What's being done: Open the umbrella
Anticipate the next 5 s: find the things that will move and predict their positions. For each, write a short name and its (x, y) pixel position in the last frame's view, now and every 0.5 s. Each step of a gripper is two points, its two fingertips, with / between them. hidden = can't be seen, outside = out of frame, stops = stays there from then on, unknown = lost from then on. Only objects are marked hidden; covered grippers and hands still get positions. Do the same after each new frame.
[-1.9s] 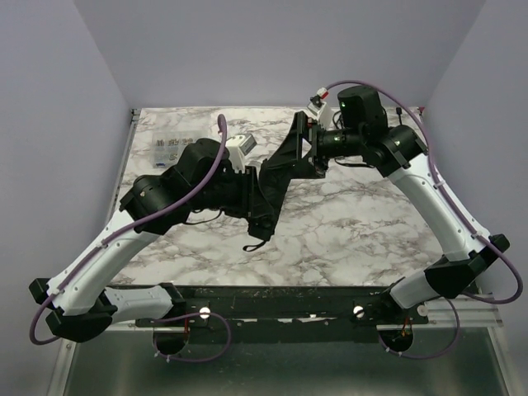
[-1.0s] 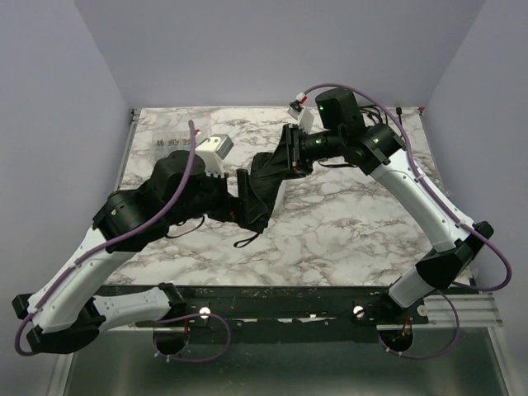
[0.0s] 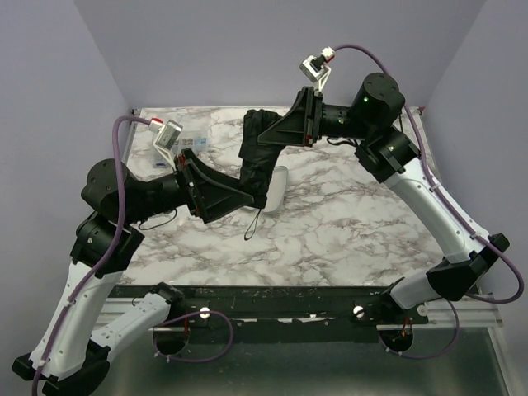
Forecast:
black folding umbrella: (258, 158) (254, 167) (255, 168) (255, 170) (257, 163) (254, 163) (251, 162) (253, 165) (251, 167) (265, 180) (274, 169)
robot's left gripper: (245, 182)/(254, 193) (225, 164)/(242, 176) (250, 168)/(259, 182) (243, 158)/(253, 168) (252, 160)/(262, 164) (265, 166)/(273, 172) (261, 178)/(266, 184) (262, 182)/(263, 183) (253, 186)/(258, 186) (262, 197)/(270, 198) (272, 186)/(280, 187)
robot's right gripper: (257, 139)/(256, 140) (255, 144)/(254, 144) (255, 146)/(254, 146) (255, 148)/(254, 148) (256, 144)/(256, 144) (253, 144)/(253, 143) (251, 141)/(251, 141) (253, 144)/(253, 144) (266, 133)/(283, 140) (278, 152)/(297, 168) (279, 158)/(293, 173)

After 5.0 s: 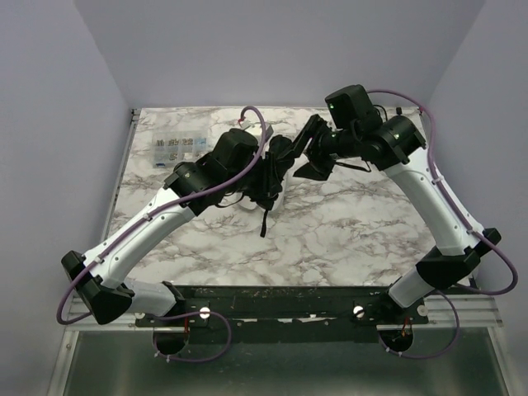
black folding umbrella: (274, 169) (278, 168) (279, 167) (280, 167) (281, 167) (278, 163) (269, 152) (262, 143) (267, 142) (269, 143) (261, 112)
robot's left gripper: (272, 186)/(280, 187) (278, 184)/(286, 186) (277, 185)/(285, 187) (277, 184)/(286, 186) (280, 184)/(288, 186) (282, 183)/(290, 185) (280, 176)/(287, 176) (257, 156)/(264, 154) (264, 157)/(270, 156) (267, 157)/(273, 156) (259, 130)/(264, 127)
robot's right gripper: (279, 158)/(293, 173) (278, 161)/(287, 169) (281, 162)/(285, 166) (281, 160)/(288, 166) (286, 161)/(288, 163) (294, 164)/(294, 164) (294, 156)/(294, 156) (321, 164)/(328, 171) (301, 130)/(319, 151) (270, 133)/(288, 152) (284, 177)/(304, 191)

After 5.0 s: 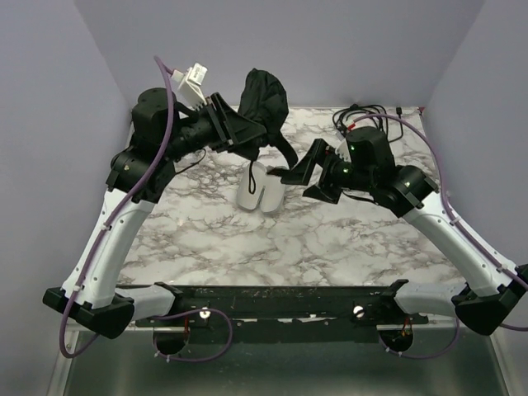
black folding umbrella: (261, 112) (272, 122) (280, 134) (288, 140) (294, 139) (304, 132) (306, 144) (308, 145) (313, 145) stops
robot's left gripper: (259, 131)/(264, 128) (263, 127)/(267, 125) (277, 151)/(279, 148) (284, 157)/(284, 154) (292, 155)/(293, 150) (254, 149)/(274, 155) (258, 165)/(278, 186) (270, 169)/(290, 184) (290, 175)/(305, 187) (279, 186)/(292, 199) (257, 191)/(277, 208)
robot's right gripper: (284, 177)/(303, 191) (301, 149)/(319, 157) (311, 103)/(326, 111) (290, 111)/(301, 116) (289, 119)/(291, 121) (299, 111)/(303, 114) (299, 124)/(305, 128) (300, 125)/(306, 130) (304, 125)/(311, 130) (310, 122)/(317, 128) (311, 125)/(319, 130)

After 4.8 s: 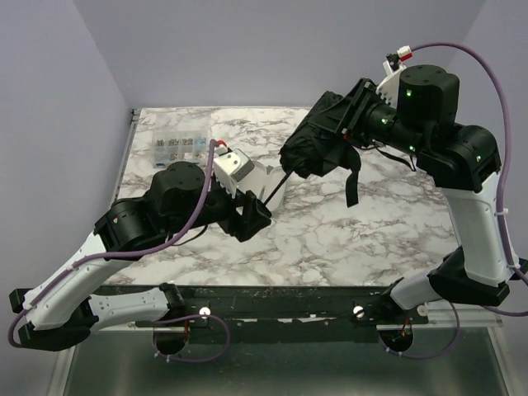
black folding umbrella: (312, 147) (312, 148) (313, 150) (329, 129) (345, 108) (358, 97) (349, 116) (342, 117) (317, 116) (278, 120) (316, 101)
robot's left gripper: (254, 203)/(271, 219) (271, 180)/(286, 193) (277, 206)/(280, 208) (266, 226)/(266, 227) (262, 240)/(263, 241) (239, 228)/(265, 247) (262, 176)/(288, 192) (286, 219)/(297, 230) (295, 213)/(295, 213) (287, 174)/(287, 174) (301, 151)/(301, 150)
robot's right gripper: (313, 118)/(321, 123) (308, 127)/(316, 132) (305, 126)/(312, 131) (313, 106)/(321, 111) (359, 65)/(360, 74) (383, 53)/(384, 62) (372, 74)/(372, 81) (368, 69)/(367, 76) (363, 55)/(367, 80) (379, 74)/(394, 100) (349, 69)/(355, 89)

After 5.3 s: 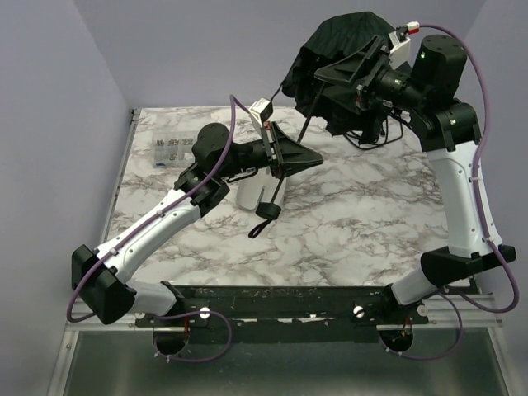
black folding umbrella: (339, 89) (342, 78) (341, 71) (346, 75) (363, 102) (365, 115) (353, 133) (330, 108) (345, 64) (356, 64) (359, 64)
robot's left gripper: (321, 155)/(321, 155) (325, 153)/(325, 153) (326, 152)/(325, 152) (328, 165)/(331, 155) (306, 185)/(328, 188) (315, 210)/(330, 214) (307, 221)/(308, 221) (304, 190)/(304, 189) (311, 159)/(311, 158) (318, 163)/(317, 163) (326, 161)/(326, 160)
robot's right gripper: (319, 71)/(325, 89) (322, 71)/(330, 87) (320, 72)/(323, 81) (319, 80)/(320, 81) (332, 115)/(333, 116) (330, 122)/(331, 123) (312, 117)/(336, 138) (324, 83)/(337, 109) (326, 73)/(334, 99) (333, 62)/(338, 82) (333, 55)/(336, 69)

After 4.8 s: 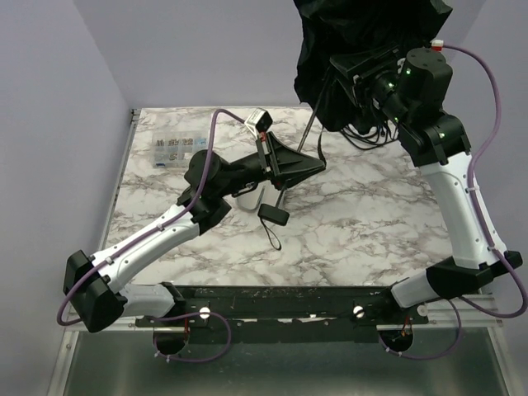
black folding umbrella: (359, 63) (360, 66) (361, 70) (364, 64) (375, 49) (380, 29) (366, 13) (351, 20) (359, 21) (379, 48) (381, 60)
robot's left gripper: (323, 162)/(323, 161) (330, 165)/(330, 164) (321, 181)/(326, 179) (313, 217)/(315, 217) (323, 219)/(323, 219) (323, 200)/(323, 200) (312, 183)/(312, 183) (301, 195)/(301, 195) (304, 195)/(304, 195) (313, 215)/(313, 215) (318, 229)/(318, 229)
robot's right gripper: (335, 57)/(339, 72) (340, 49)/(342, 55) (334, 60)/(337, 66) (336, 55)/(339, 61) (350, 46)/(352, 51) (350, 7)/(354, 12) outside outside outside (379, 12)/(380, 18) (366, 48)/(367, 53)

